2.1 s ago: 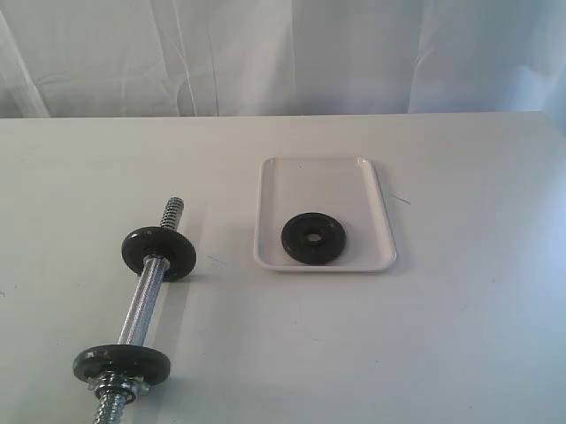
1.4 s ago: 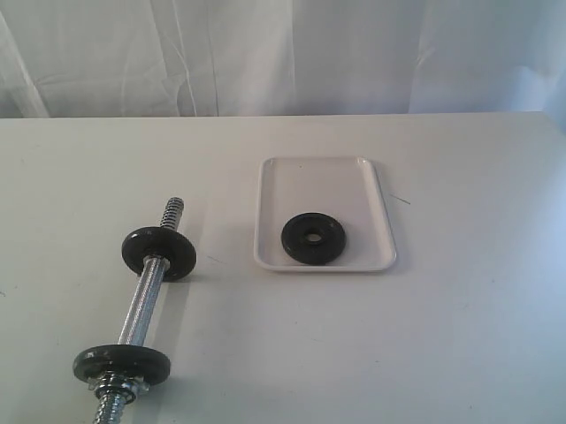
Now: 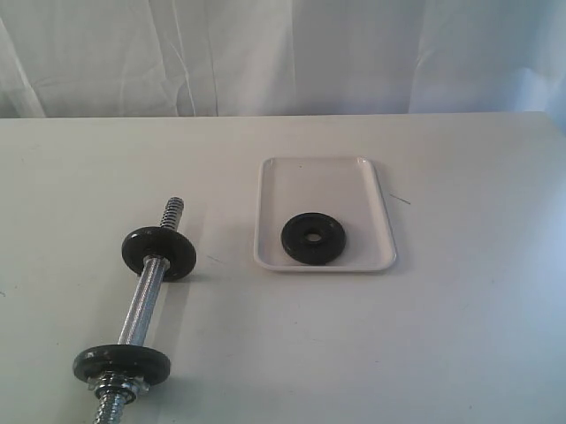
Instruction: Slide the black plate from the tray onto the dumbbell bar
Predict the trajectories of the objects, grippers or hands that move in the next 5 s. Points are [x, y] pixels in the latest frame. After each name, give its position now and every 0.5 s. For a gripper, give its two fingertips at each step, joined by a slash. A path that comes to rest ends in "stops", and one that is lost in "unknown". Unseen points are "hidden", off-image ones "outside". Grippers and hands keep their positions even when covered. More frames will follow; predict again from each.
robot's left gripper: outside outside [64, 259]/[67, 260] [81, 261]/[85, 261] [58, 262]/[110, 257] [63, 281]/[123, 270] [93, 286]/[150, 271] [123, 292]/[177, 278] [134, 298]/[176, 288] [149, 296]/[175, 292] [154, 302]/[178, 302]

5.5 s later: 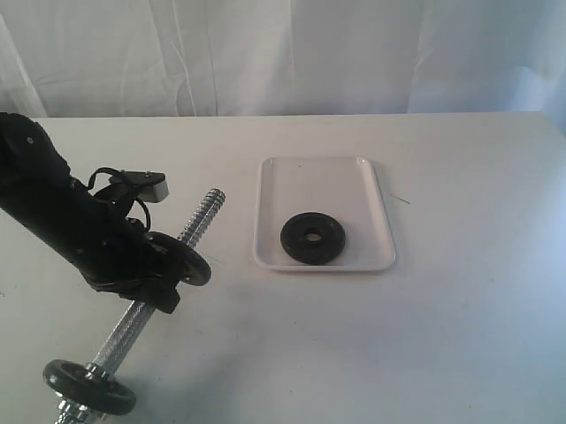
robot's right gripper: outside outside outside outside outside outside outside [561, 143]/[561, 143] [375, 112]/[375, 112] [311, 170]/[311, 170] [277, 225]/[334, 198]

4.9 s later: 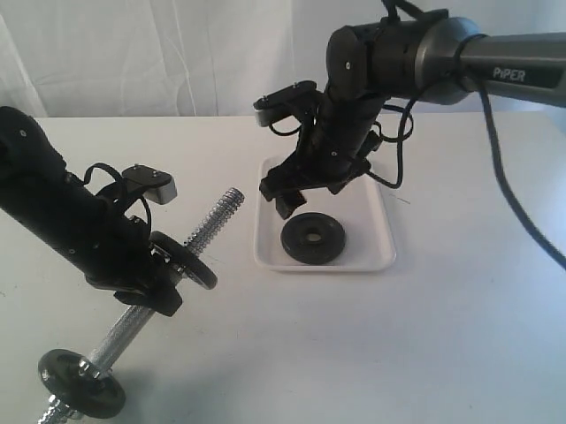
chrome dumbbell with black weights: [132, 322] [132, 322] [132, 322] [132, 322] [132, 322] [132, 322] [134, 321] [149, 316] [148, 324] stops
black weight plate: [313, 238] [313, 238] [313, 238] [313, 238] [313, 238] [320, 218] [333, 177] [380, 129] [355, 186] [325, 206] [311, 208]
robot's left gripper: [164, 296]/[182, 305] [164, 296]/[182, 305] [164, 296]/[182, 305] [164, 296]/[182, 305] [164, 296]/[182, 305] [164, 296]/[182, 305] [167, 295]/[185, 305] [186, 289]/[200, 301] [191, 304]/[199, 321] [192, 305]/[197, 325] [192, 306]/[197, 327]
robot's right gripper: [284, 211]/[327, 192] [276, 239]/[334, 213] [284, 256]/[342, 230] [286, 259]/[344, 234] [288, 257]/[342, 234] [293, 242]/[348, 219] [297, 206]/[357, 183] [326, 141]/[409, 122] [324, 196]/[376, 204] [293, 199]/[336, 227] [282, 190]/[319, 226]

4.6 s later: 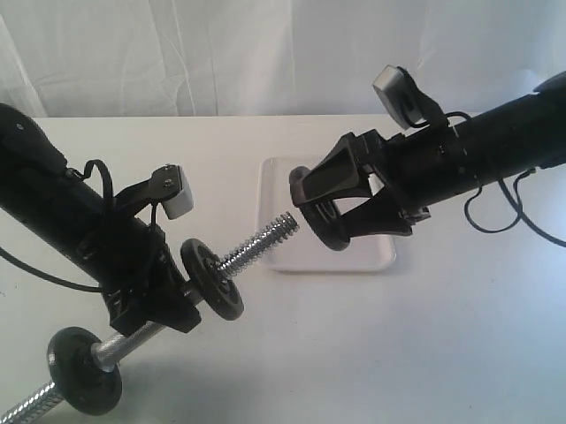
black weight plate: [319, 208] [311, 211] [307, 219] [302, 220] [301, 216] [293, 231] [293, 233] [294, 235] [294, 235] [289, 236] [268, 249]
robot's left gripper: [192, 305]/[197, 325] [192, 306]/[197, 327] [192, 306]/[197, 327] [191, 307]/[195, 328] [191, 307]/[195, 327] [186, 311]/[189, 333] [181, 315]/[183, 338] [190, 309]/[194, 331] [195, 307]/[198, 329] stops
robot's right gripper: [289, 198]/[331, 230] [282, 195]/[319, 232] [275, 205]/[313, 244] [271, 205]/[310, 246] [271, 201]/[311, 239] [259, 222]/[302, 256] [254, 233]/[299, 265] [264, 226]/[308, 259] [262, 223]/[305, 258] [257, 225]/[299, 260] [234, 242]/[281, 268]

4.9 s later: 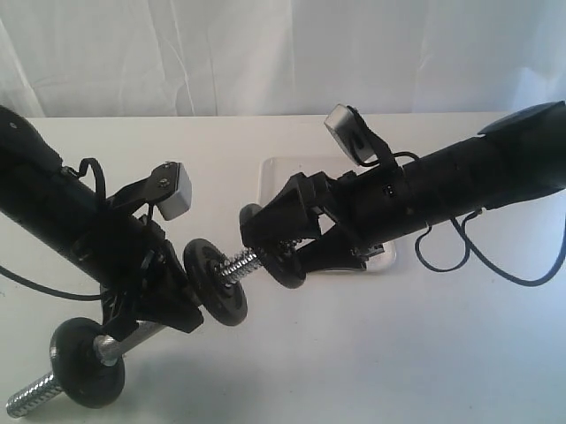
chrome dumbbell with black weights: [151, 324] [150, 326] [150, 326] [143, 328] [135, 330] [132, 329] [139, 326] [147, 325] [143, 328] [159, 329] [157, 328]
black weight plate: [272, 246] [251, 262] [252, 263] [233, 279] [213, 294] [209, 297] [215, 286] [218, 270] [201, 264] [211, 267] [210, 266]
robot's left gripper: [198, 305]/[200, 326] [197, 307]/[198, 329] [197, 308]/[199, 330] [197, 307]/[199, 329] [180, 313]/[181, 337] [173, 316]/[173, 341] [180, 308]/[186, 331] [186, 305]/[200, 317] [173, 306]/[194, 310] [183, 319]/[205, 317] [183, 319]/[205, 317]
robot's right gripper: [238, 239]/[285, 266] [214, 259]/[266, 278] [214, 260]/[267, 278] [213, 264]/[271, 285] [214, 274]/[273, 292] [240, 302]/[304, 310] [274, 305]/[281, 306] [277, 296]/[277, 296] stops

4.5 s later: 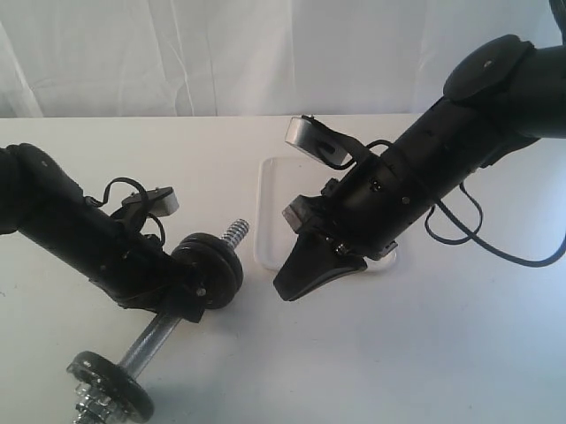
chrome dumbbell with black weights: [159, 329] [157, 328] [155, 327] [153, 327] [150, 325] [149, 310] [152, 281] [155, 251] [169, 233] stops
black weight plate: [211, 267] [210, 266] [208, 266] [207, 265] [205, 265] [203, 251] [194, 223] [184, 195] [190, 181] stops
robot's left gripper: [183, 319]/[205, 317] [183, 319]/[205, 317] [173, 330]/[208, 330] [168, 337]/[190, 339] [166, 331]/[188, 333] [167, 309]/[188, 312] [175, 284]/[196, 286] [171, 236]/[193, 234] [181, 222]/[202, 216] stops

